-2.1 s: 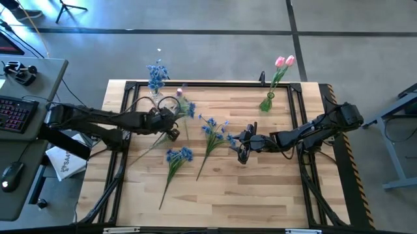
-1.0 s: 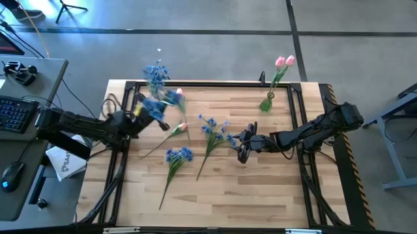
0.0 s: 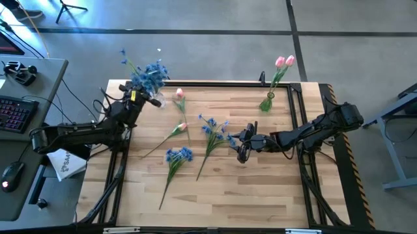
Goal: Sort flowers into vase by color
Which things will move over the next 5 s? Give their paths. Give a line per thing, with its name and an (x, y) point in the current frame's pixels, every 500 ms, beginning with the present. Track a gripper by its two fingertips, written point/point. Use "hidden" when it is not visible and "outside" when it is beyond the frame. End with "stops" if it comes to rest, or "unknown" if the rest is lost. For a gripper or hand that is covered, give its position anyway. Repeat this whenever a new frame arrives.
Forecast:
blue flower sprig: (212, 141) (212, 141) (212, 141) (212, 141) (212, 141) (212, 141) (212, 141) (212, 141) (214, 141) (230, 133) (243, 128)
robot's left gripper: (150, 79)/(150, 79) (149, 80)/(155, 83) (144, 87)/(151, 91) (140, 96)/(147, 99) (140, 88)/(145, 92) (183, 114)/(185, 121) (175, 150)/(179, 158) (202, 145)/(205, 152) (208, 147)/(211, 153) (212, 140)/(212, 140) (233, 135)/(233, 135)
robot's right gripper: (228, 145)/(231, 137) (228, 145)/(231, 137) (228, 145)/(231, 137) (228, 145)/(231, 137) (228, 145)/(231, 137) (228, 145)/(231, 137) (229, 147)/(232, 139) (243, 150)/(247, 143) (243, 153)/(247, 145) (246, 166)/(247, 158) (237, 158)/(238, 149)

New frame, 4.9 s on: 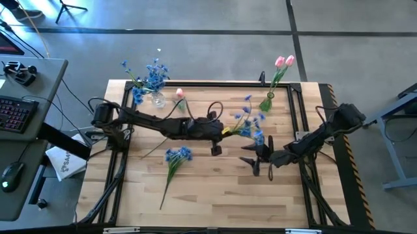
blue flower sprig: (242, 127) (246, 134) (226, 126) (224, 128) (222, 131) stops
blue flower sprig: (175, 170) (175, 170) (175, 170) (174, 170) (174, 170) (174, 169) (172, 168) (171, 166) (171, 162) stops
pink tulip: (167, 138) (167, 138) (167, 138) (167, 138) (167, 138) (167, 138) (167, 138) (167, 138) (176, 136) (198, 134) (215, 136)
robot's left gripper: (231, 134)/(231, 134) (235, 141)/(235, 141) (217, 133)/(217, 133) (216, 135)/(217, 136) (205, 133)/(207, 137) (170, 146)/(173, 151) (162, 139)/(166, 143) (166, 136)/(168, 138) (175, 135)/(176, 135) (199, 128)/(199, 128) (217, 133)/(217, 133)
robot's right gripper: (239, 158)/(241, 149) (231, 155)/(234, 144) (240, 156)/(244, 147) (244, 155)/(247, 147) (244, 155)/(247, 147) (243, 153)/(247, 145) (243, 153)/(247, 145) (243, 153)/(247, 145) (243, 154)/(246, 145) (239, 156)/(241, 146) (238, 150)/(239, 139)

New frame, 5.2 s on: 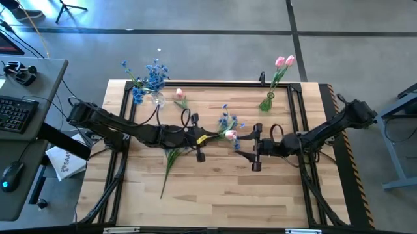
pink tulip: (220, 138) (225, 140) (225, 140) (239, 127) (274, 92) (278, 76) (275, 76) (271, 79) (269, 85) (268, 92) (267, 93)
robot's right gripper: (236, 151)/(236, 139) (228, 148)/(230, 136) (227, 141)/(227, 136) (232, 128)/(232, 128) (275, 90)/(275, 89) (279, 73)/(279, 73) (278, 73)/(279, 73) (273, 74)/(274, 73) (276, 76)/(285, 71) (271, 84)/(280, 78) (262, 108)/(268, 99)

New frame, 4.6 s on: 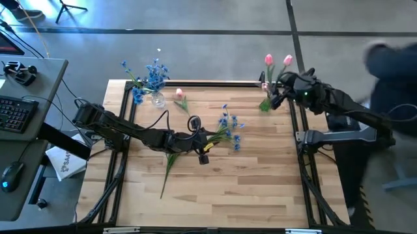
blue flower sprig: (171, 161) (171, 161) (171, 160) (172, 160) (172, 160) (176, 152) (188, 135) (199, 118) (182, 95) (154, 92) (154, 87)
robot's left gripper: (218, 134)/(219, 141) (214, 133)/(216, 139) (187, 145)/(189, 151) (161, 168)/(165, 172) (166, 162)/(172, 167) (166, 164)/(168, 167) (180, 151)/(180, 151) (198, 117)/(198, 117) (181, 95)/(182, 95) (157, 91)/(157, 91) (156, 86)/(156, 86)
robot's right gripper: (268, 87)/(277, 80) (260, 116)/(265, 108) (245, 144)/(250, 134) (244, 146)/(248, 136) (243, 144)/(248, 134) (243, 144)/(248, 135) (240, 145)/(246, 136) (234, 152)/(239, 143) stops

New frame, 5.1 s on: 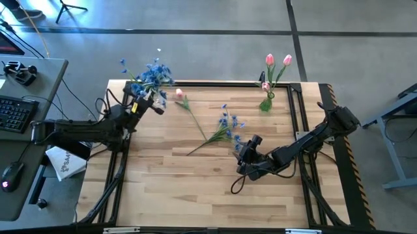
robot's left gripper: (156, 85)/(156, 85) (155, 82)/(155, 82) (155, 83)/(156, 83) (151, 81)/(157, 85) (148, 86)/(154, 91) (151, 86)/(151, 87) (154, 89)/(158, 92) (146, 80)/(155, 87) (151, 85)/(158, 90) (155, 83)/(162, 89) (159, 81)/(166, 86)

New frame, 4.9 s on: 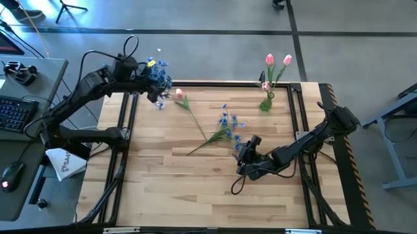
blue flower sprig: (136, 84) (139, 89) (143, 94) stops
robot's left gripper: (157, 83)/(164, 89) (172, 78)/(179, 81) (171, 72)/(175, 79) (148, 74)/(152, 78) (149, 94)/(150, 96) (173, 122)/(173, 124) (199, 151)/(200, 153) (200, 131)/(204, 135) (193, 117)/(200, 121) (189, 124)/(196, 128) (182, 134)/(185, 137)
robot's right gripper: (232, 154)/(237, 144) (232, 154)/(237, 144) (232, 154)/(237, 144) (232, 154)/(236, 144) (232, 154)/(236, 144) (232, 154)/(236, 144) (244, 157)/(248, 147) stops

